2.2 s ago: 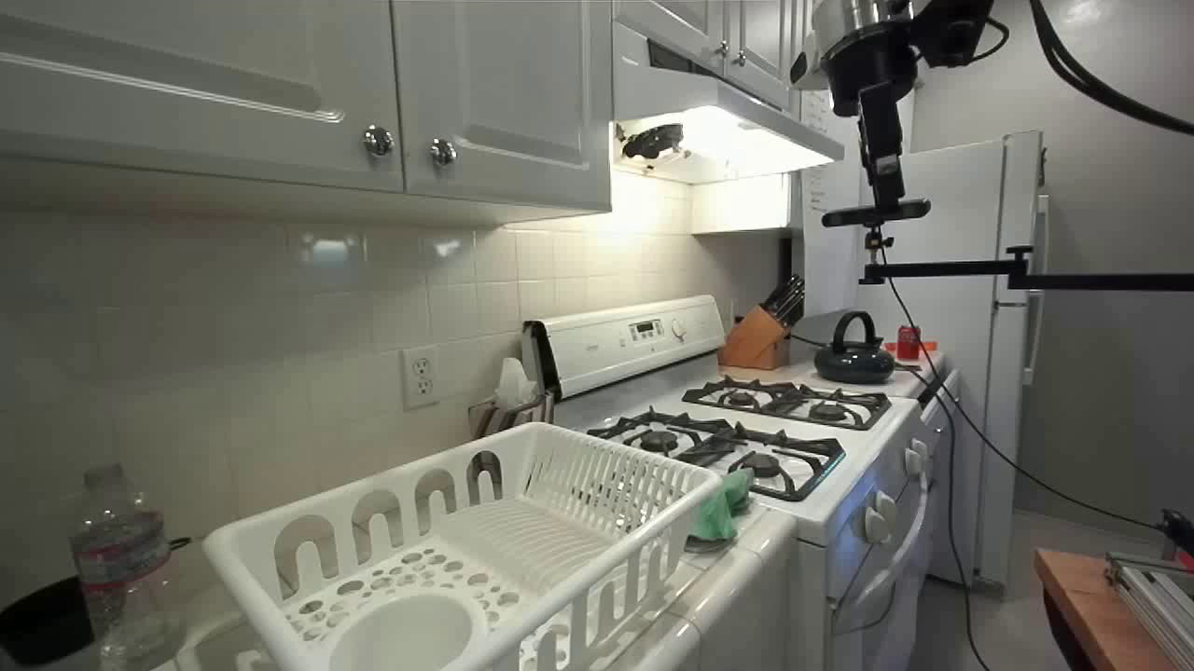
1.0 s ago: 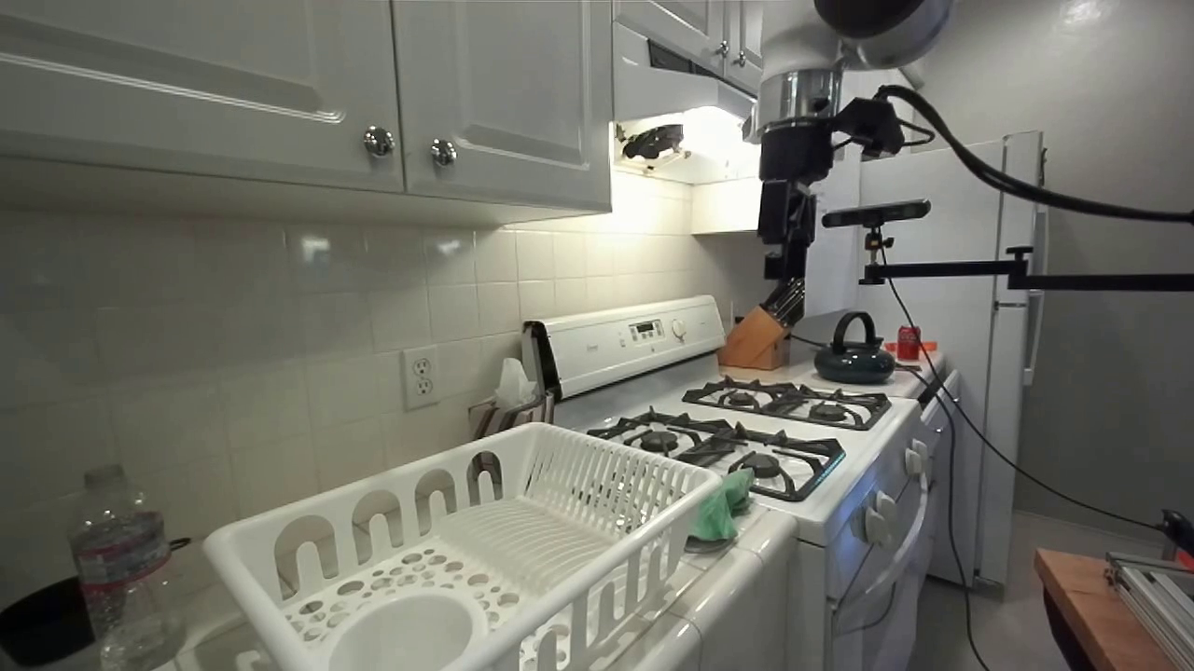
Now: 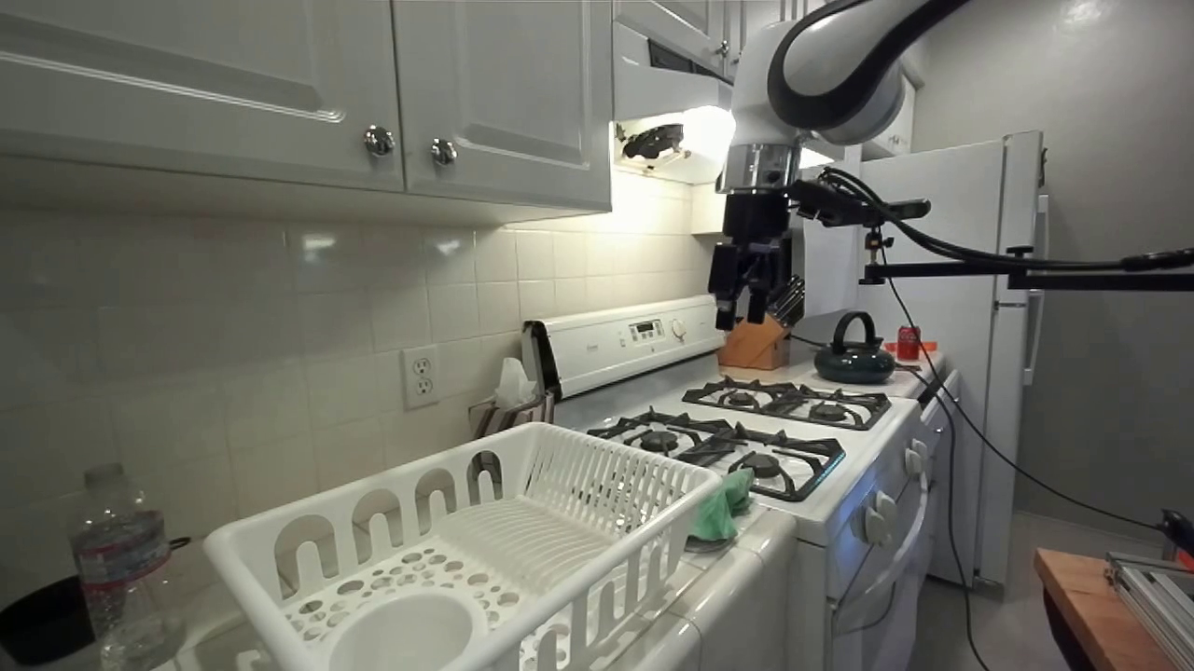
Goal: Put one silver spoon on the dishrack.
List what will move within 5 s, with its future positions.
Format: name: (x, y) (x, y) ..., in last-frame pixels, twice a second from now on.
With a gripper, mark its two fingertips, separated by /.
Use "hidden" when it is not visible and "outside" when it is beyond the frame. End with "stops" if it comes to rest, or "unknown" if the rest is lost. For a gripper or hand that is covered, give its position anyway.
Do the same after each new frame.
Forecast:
gripper: (754, 324)/(725, 331) (714, 363)/(681, 372) (702, 383)/(667, 393) (702, 390)/(667, 401) (700, 420)/(666, 433) (687, 434)/(653, 446) (667, 434)/(632, 444) (654, 442)/(619, 453) (653, 458)/(619, 470) (658, 467)/(631, 477) (653, 471)/(644, 474)

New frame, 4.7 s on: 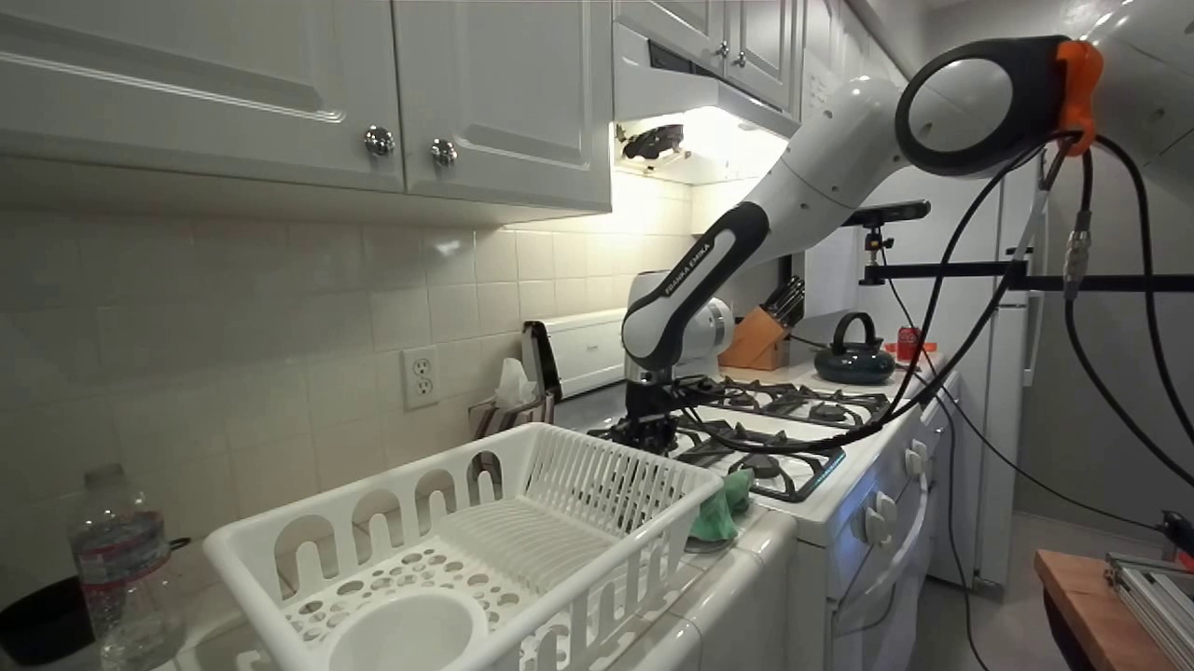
silver spoon: (649, 488) (650, 477) (651, 467) (649, 445) (646, 415) (642, 386) (624, 385) (616, 388) (605, 385) (576, 383) (538, 381)
gripper: (654, 471)/(634, 479) (652, 470)/(649, 472) (645, 467)/(642, 468) (643, 430)/(641, 430) (648, 400)/(646, 401) (635, 379)/(633, 380) (605, 382)/(602, 383) (603, 384)/(601, 385) (598, 381)/(596, 382) (561, 372)/(558, 373) (526, 369)/(523, 370)

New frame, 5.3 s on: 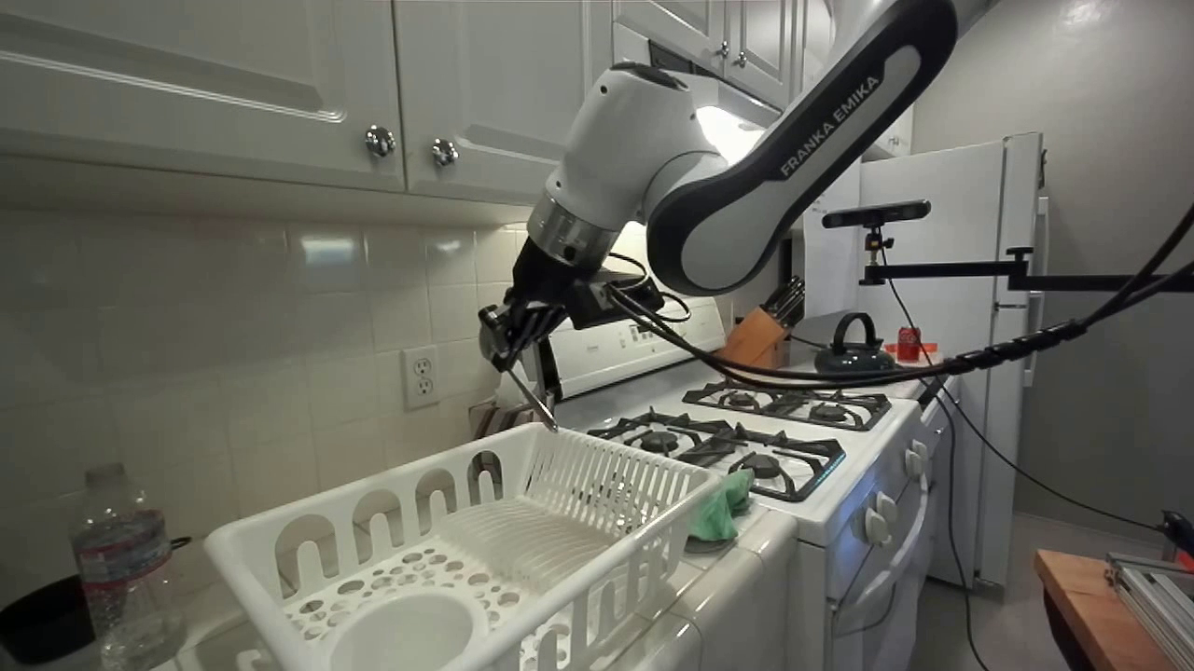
silver spoon: (517, 380) (467, 382) (423, 397) (395, 413) (383, 419) (357, 437) (320, 473) (303, 506) (302, 536) (308, 576) (314, 600)
gripper: (500, 365)/(497, 366) (448, 359)/(445, 359) (403, 376)/(399, 377) (370, 398)/(366, 399) (369, 395)/(364, 397) (336, 419)/(331, 421) (287, 454)/(282, 457) (274, 494)/(269, 498) (272, 519)/(267, 524) (280, 571)/(275, 576) (289, 596)/(285, 602)

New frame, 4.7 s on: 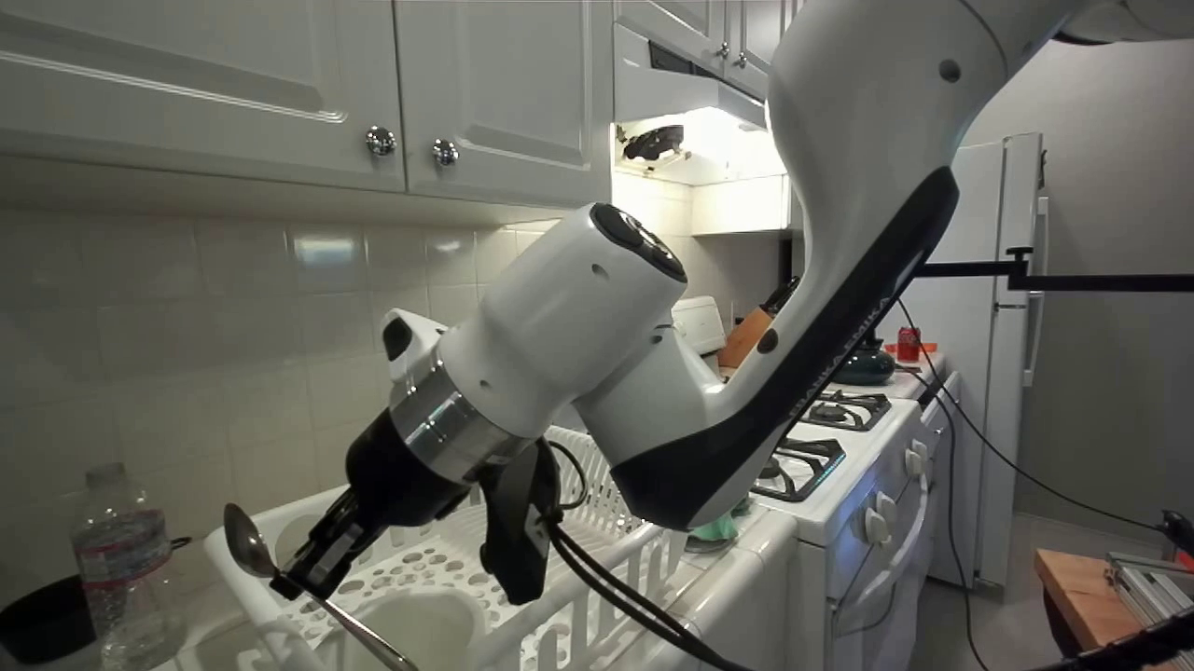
gripper: (286, 586)/(281, 592) (290, 601)/(286, 607) (304, 579)/(271, 629) (319, 547)/(254, 644) (303, 552)/(228, 652) (298, 538)/(212, 629) (340, 501)/(255, 576) (364, 436)/(275, 488) (401, 407)/(309, 436) (454, 404)/(371, 422) (499, 371)/(432, 387)

